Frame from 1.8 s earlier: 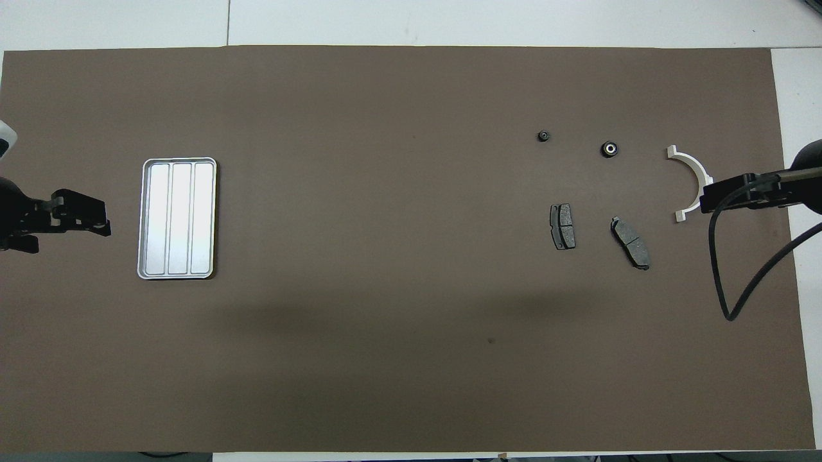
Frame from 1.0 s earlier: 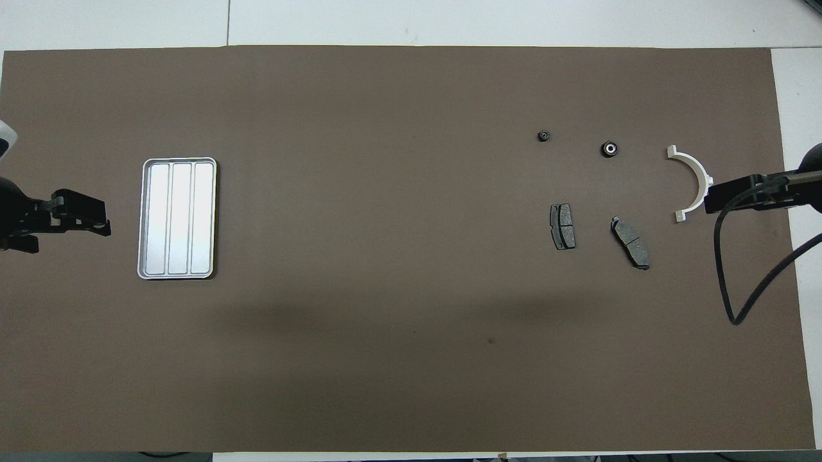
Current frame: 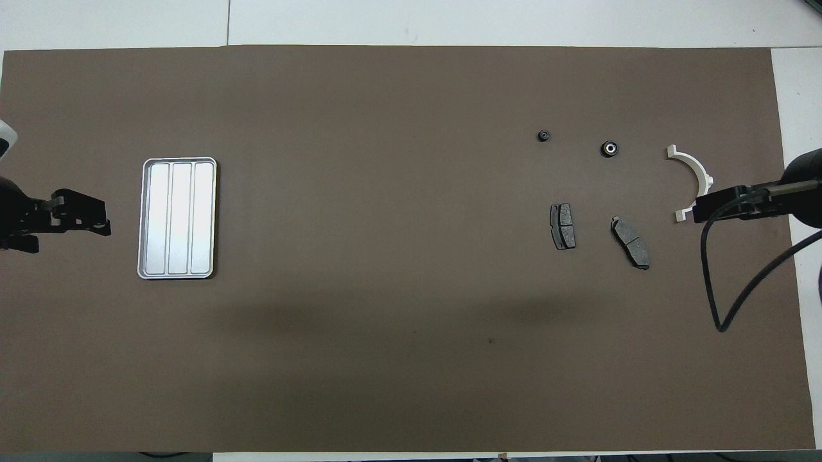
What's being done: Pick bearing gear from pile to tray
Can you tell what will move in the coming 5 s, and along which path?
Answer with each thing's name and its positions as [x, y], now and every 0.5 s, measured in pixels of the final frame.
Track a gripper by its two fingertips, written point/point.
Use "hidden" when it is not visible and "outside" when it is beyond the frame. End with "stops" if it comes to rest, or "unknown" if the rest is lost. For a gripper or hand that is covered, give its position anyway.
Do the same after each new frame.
robot's right gripper: [770, 209]/[700, 215] [667, 183]/[610, 186] [597, 164]/[549, 165] [575, 152]/[531, 151] [572, 147]/[530, 147] [566, 143]/[531, 142] [562, 137]/[530, 135] [553, 133]/[539, 132] [552, 133]/[541, 132] [567, 135]/[555, 135] [500, 189]/[485, 185]

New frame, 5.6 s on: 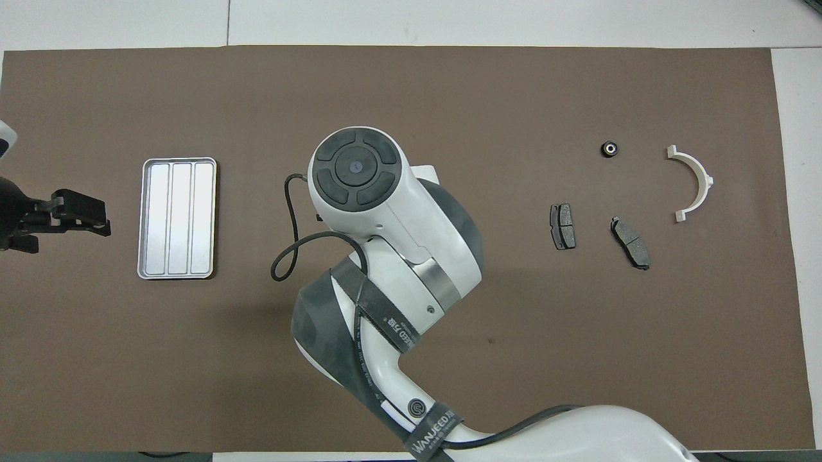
robot's left gripper: [101, 227]/[32, 243] [101, 227]/[32, 243] [101, 227]/[32, 243] [101, 227]/[32, 243] [101, 227]/[32, 244] [131, 217]/[64, 231] [241, 207]/[186, 221] [340, 212]/[295, 229] [368, 223]/[328, 241] [366, 223]/[324, 237] [370, 227]/[332, 239]
robot's right gripper: [376, 235]/[364, 228] [357, 238]/[347, 232] [361, 235]/[352, 229] [384, 245]/[352, 222] [474, 173]/[425, 159] [622, 118]/[569, 126] [660, 124]/[613, 135] [643, 142]/[600, 151] [631, 143]/[589, 150] [628, 148]/[586, 153] [618, 149]/[595, 151]

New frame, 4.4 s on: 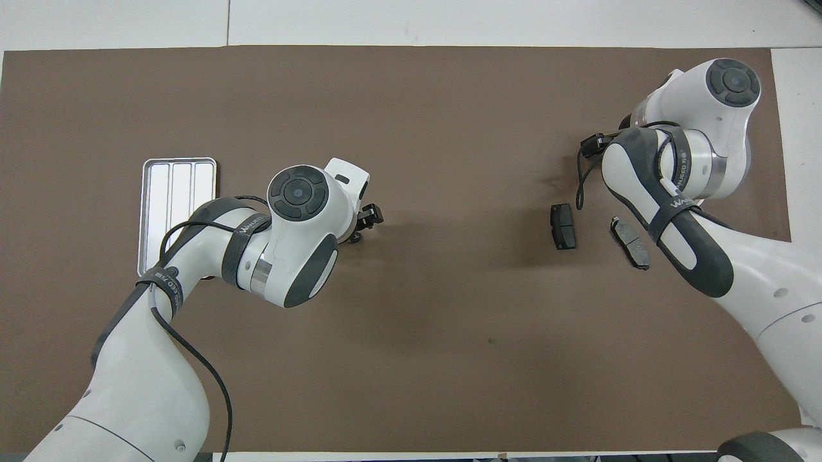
small black bearing gear: [356, 237] hidden hidden hidden hidden [235, 249] [190, 258] [171, 257] [178, 255] stops
robot's left gripper: [365, 222]/[323, 236] [370, 226]/[331, 239] [368, 228]/[335, 238] [358, 230]/[343, 235] [341, 233]/[330, 237] [234, 241]/[222, 243] [182, 250]/[170, 252] [173, 250]/[162, 252] [182, 248]/[171, 250] [196, 239]/[153, 245] [210, 224]/[166, 233]
robot's right gripper: [628, 147]/[587, 153] [621, 149]/[593, 152] [614, 148]/[598, 150] [614, 148]/[598, 150] [616, 149]/[600, 151] [625, 152]/[606, 154] [507, 195]/[485, 189] [399, 229]/[382, 219] [370, 241]/[355, 232] [375, 238]/[361, 229] [395, 236]/[362, 213]

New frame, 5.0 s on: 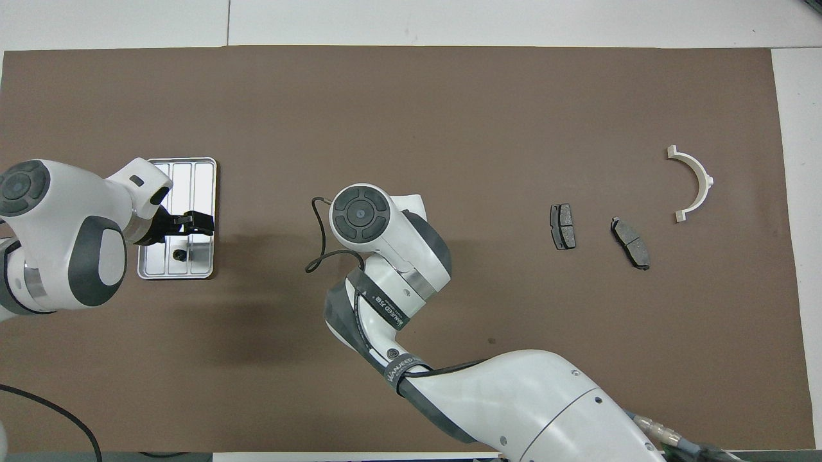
larger black bearing gear with silver centre: hidden [369, 235] [369, 235] hidden hidden hidden hidden [284, 222] [215, 218] [176, 212] [175, 207]
robot's left gripper: [212, 223]/[167, 232] [297, 211]/[254, 231] [372, 214]/[331, 233] [382, 222]/[343, 242] [382, 221]/[344, 242] [379, 224]/[345, 243] [368, 228]/[354, 236] [290, 215]/[274, 222] [181, 212]/[164, 215] [187, 207]/[170, 207] [180, 203]/[163, 202]
robot's right gripper: [397, 234]/[362, 209] [481, 178]/[434, 159] [591, 144]/[539, 142] [657, 135]/[601, 135] [706, 133]/[645, 138] [764, 169]/[693, 176] [760, 188]/[689, 194] [759, 188]/[690, 194] [755, 189]/[686, 195] [763, 189]/[694, 194] [769, 190]/[700, 194]

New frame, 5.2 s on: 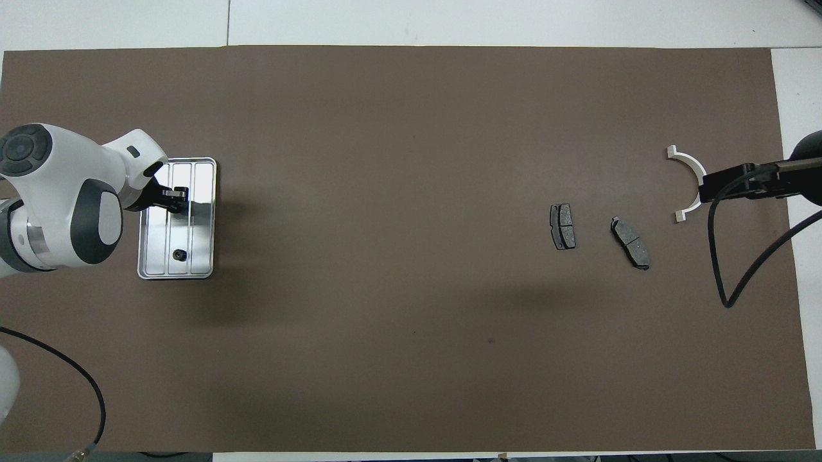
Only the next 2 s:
robot's left gripper: [181, 201]/[164, 201] [184, 201]/[166, 201] [171, 203]/[123, 204] [136, 219]/[79, 227] [98, 205]/[33, 214]

